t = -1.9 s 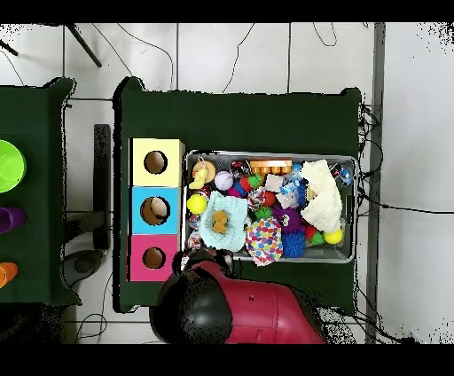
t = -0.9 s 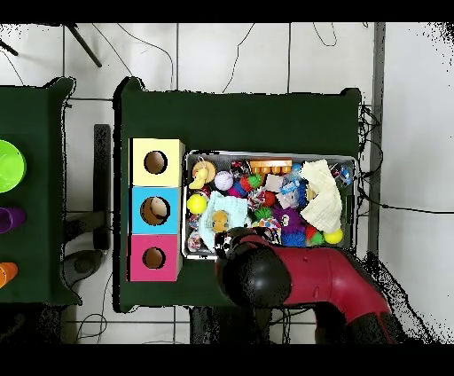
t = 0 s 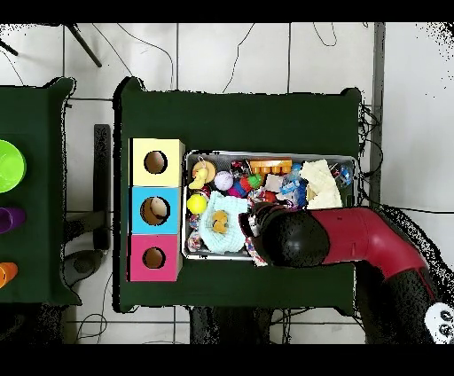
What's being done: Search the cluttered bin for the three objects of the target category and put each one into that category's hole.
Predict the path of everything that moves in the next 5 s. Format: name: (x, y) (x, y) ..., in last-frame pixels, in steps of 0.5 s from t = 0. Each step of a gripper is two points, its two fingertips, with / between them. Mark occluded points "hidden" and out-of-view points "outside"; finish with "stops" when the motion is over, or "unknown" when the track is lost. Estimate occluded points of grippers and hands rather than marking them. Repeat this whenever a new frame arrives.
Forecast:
gripper: (253, 212)/(269, 205) (252, 199)/(267, 191) (252, 187)/(266, 178) (258, 177)/(271, 168) (267, 165)/(280, 154) (274, 152)/(286, 140) (277, 139)/(289, 127) (281, 125)/(293, 113) (283, 124)/(294, 112) (283, 125)/(295, 112) (289, 125)/(300, 113)

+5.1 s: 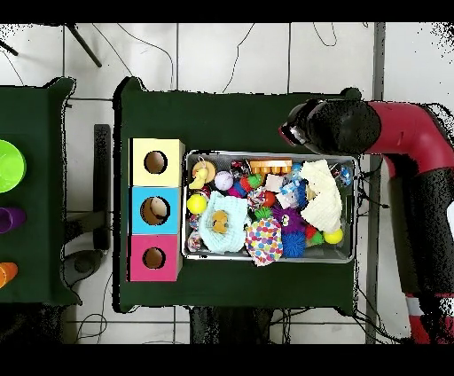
gripper: (290, 126)/(302, 114) (303, 130)/(315, 118) (306, 132)/(318, 121) (307, 133)/(319, 122) (312, 135)/(324, 124) (315, 136)/(327, 125) (320, 140)/(332, 129) (318, 148)/(330, 137) (312, 159)/(323, 147) (305, 167)/(316, 155) (303, 168)/(313, 157)

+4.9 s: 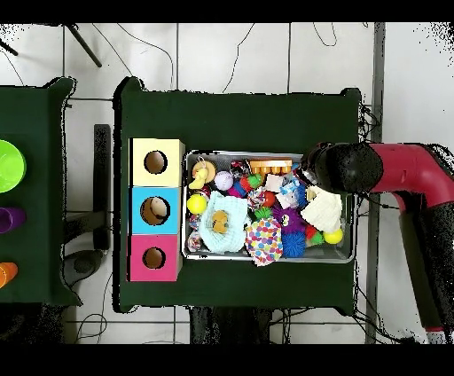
gripper: (303, 168)/(314, 157) (303, 170)/(313, 159) (300, 174)/(310, 163) (298, 178)/(308, 167) (297, 184)/(307, 173) (295, 187)/(304, 176) (293, 189)/(302, 178) (286, 193)/(295, 182) (282, 192)/(291, 181) stops

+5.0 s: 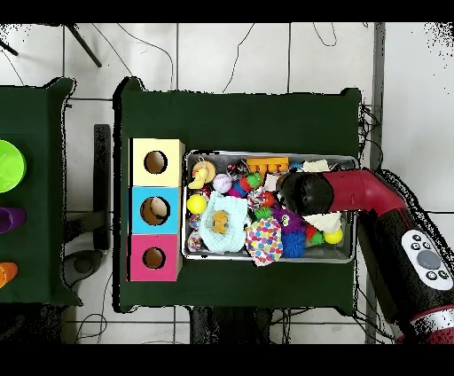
gripper: (280, 190)/(289, 179) (281, 188)/(289, 177) (282, 184)/(291, 173) (283, 182)/(292, 171) (281, 182)/(289, 171) (282, 181)/(290, 170) (282, 181)/(290, 170) (284, 179)/(293, 169) (288, 177)/(297, 167) (289, 177)/(298, 168) (291, 175)/(294, 173)

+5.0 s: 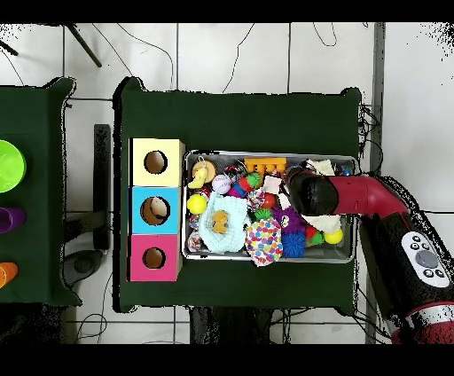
gripper: (291, 175)/(294, 173) (291, 176)/(294, 173) (291, 176)/(294, 173) (294, 177)/(296, 174) (301, 179)/(303, 176) (308, 179)/(311, 176) (310, 177)/(313, 174) (308, 180)/(311, 177) (307, 183)/(309, 180) (302, 186)/(305, 183) (299, 188)/(301, 185)

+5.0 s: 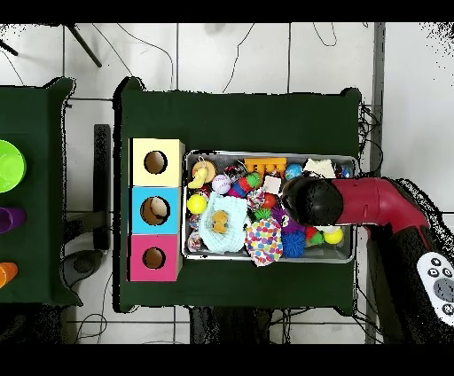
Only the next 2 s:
gripper: (298, 189)/(301, 186) (291, 199)/(293, 196) (282, 209)/(284, 206) (274, 216)/(277, 214) (268, 217)/(270, 214)

